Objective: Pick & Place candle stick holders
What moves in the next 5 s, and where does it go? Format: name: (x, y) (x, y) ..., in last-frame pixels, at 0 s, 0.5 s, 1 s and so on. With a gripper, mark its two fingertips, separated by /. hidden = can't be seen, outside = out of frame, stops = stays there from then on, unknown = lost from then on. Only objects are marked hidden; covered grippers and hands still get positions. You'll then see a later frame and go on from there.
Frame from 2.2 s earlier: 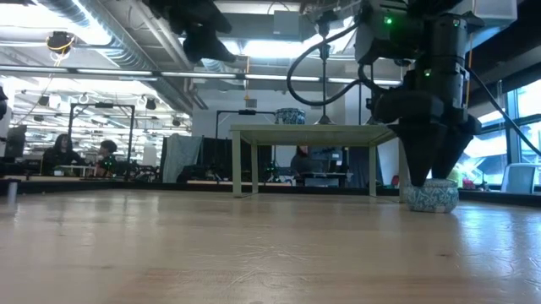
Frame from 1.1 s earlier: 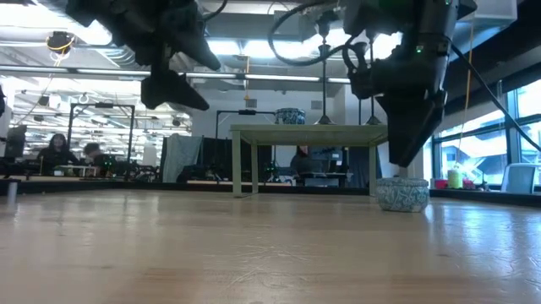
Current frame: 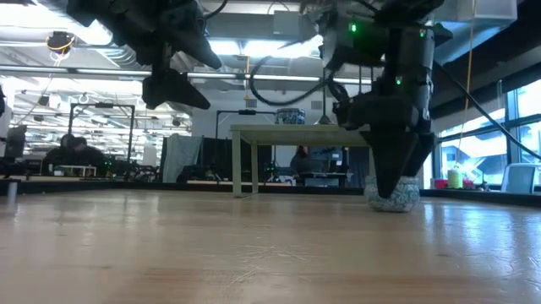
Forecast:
blue-and-white patterned ceramic candle holder: (392, 193) (282, 95) (258, 81) (260, 84) (262, 85) (267, 80) (278, 81) (285, 84) (286, 84) (285, 83) (280, 82)
robot's left gripper: (209, 107)/(218, 69) (210, 107)/(229, 67) (230, 99)/(250, 57) (249, 99)/(265, 57) (250, 96)/(262, 67) (252, 94)/(262, 65) (262, 78)/(270, 51) (259, 83)/(264, 60) (258, 100)/(266, 71) (270, 101)/(278, 63) (270, 98)/(278, 59)
robot's right gripper: (382, 195)/(395, 195) (258, 80)/(271, 96) (249, 80)/(262, 91) (251, 84)/(264, 93) (253, 86)/(266, 95) (256, 83)/(268, 93) (275, 80)/(284, 92) (276, 83)/(287, 93) (276, 83)/(286, 93) (280, 88)/(290, 96) (277, 87)/(289, 96)

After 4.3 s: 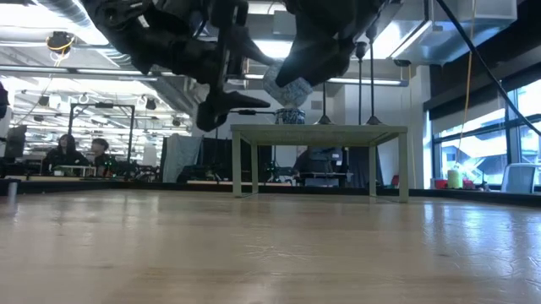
blue-and-white patterned ceramic candle holder: (287, 84) (282, 83) (277, 82) (273, 81) (272, 79) stops
robot's left gripper: (269, 104)/(278, 67) (268, 99)/(277, 60) (271, 98)/(280, 60) (272, 99)/(281, 62) (273, 95)/(281, 67) stops
robot's right gripper: (279, 87)/(289, 95) (284, 92)/(294, 100) (271, 84)/(283, 93) (260, 74)/(272, 86) (261, 78)/(273, 84) (262, 78)/(271, 82) (260, 78)/(272, 82) (262, 80)/(272, 83) (261, 80)/(272, 83) (262, 80)/(272, 83) (265, 80)/(272, 78)

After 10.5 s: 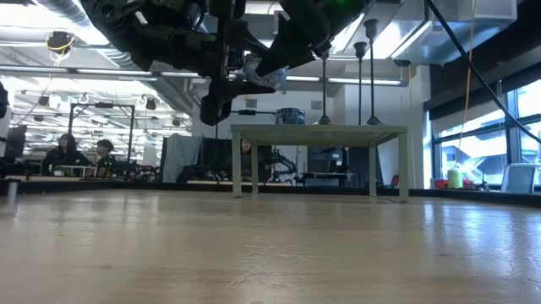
blue-and-white patterned ceramic candle holder: (265, 72) (265, 72) (265, 72) (265, 71) (264, 70) (264, 69) (262, 72) (259, 81) (248, 90) (234, 106) (235, 105)
robot's left gripper: (275, 89)/(280, 61) (275, 88)/(280, 60) (275, 89)/(280, 61) (275, 89)/(280, 60) (275, 87)/(281, 58) (276, 87)/(282, 59) (274, 89)/(280, 61) (271, 98)/(277, 71) (261, 96)/(266, 74) (241, 121)/(248, 104) (242, 121)/(249, 103)
robot's right gripper: (258, 72)/(268, 72) (258, 71)/(268, 71) (258, 71)/(266, 71) (258, 71)/(265, 71) (252, 60)/(260, 66) (250, 61)/(261, 64) (250, 62)/(265, 69) (286, 54)/(299, 62) (314, 37)/(325, 55) (309, 35)/(321, 55) (287, 34)/(306, 54)

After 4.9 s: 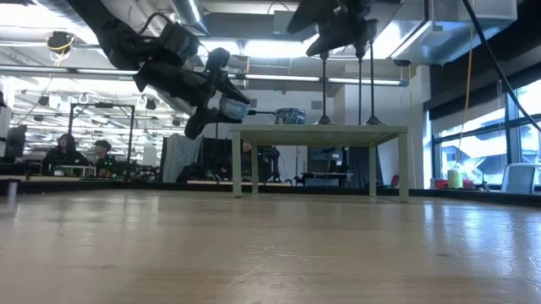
blue-and-white patterned ceramic candle holder: (234, 106) (236, 97) (238, 88) (240, 79) (244, 73) (246, 71) (247, 72) (247, 75) (245, 82) (241, 94) (243, 90)
robot's left gripper: (242, 121)/(249, 103) (245, 115)/(250, 96) (245, 103)/(247, 81) (251, 94)/(252, 70) (258, 84)/(259, 59) (259, 81)/(259, 55) (259, 82)/(259, 57) (259, 86)/(260, 59) (255, 95)/(257, 74) (249, 108)/(253, 87) (251, 103)/(255, 80)
robot's right gripper: (290, 33)/(308, 53) (279, 44)/(294, 63) (242, 64)/(254, 69) (237, 63)/(251, 60) (239, 63)/(253, 58) (239, 61)/(253, 54) (241, 66)/(256, 60) (245, 72)/(259, 64) (250, 76)/(264, 67) (248, 67)/(262, 58) (255, 53)/(271, 40)

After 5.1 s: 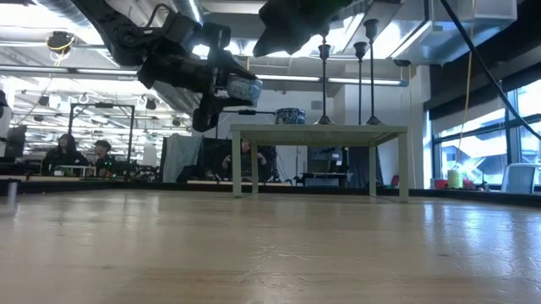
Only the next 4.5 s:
blue-and-white patterned ceramic candle holder: (244, 89) (245, 98) (248, 108) (250, 112) (250, 114) stops
robot's left gripper: (252, 102)/(256, 79) (250, 118)/(256, 96) (255, 121)/(260, 98) (254, 121)/(260, 95) (250, 106)/(252, 77) (230, 17)/(222, 0) (201, 66)/(202, 64) (222, 80)/(222, 80) (240, 102)/(240, 102) (242, 112)/(242, 112)
robot's right gripper: (256, 52)/(271, 39) (255, 52)/(271, 39) (256, 52)/(271, 39) (256, 52)/(271, 39) (262, 50)/(278, 35) (264, 33)/(272, 29) (341, 43)/(341, 43) (353, 89)/(353, 89) (391, 57)/(391, 57) (379, 36)/(379, 36)

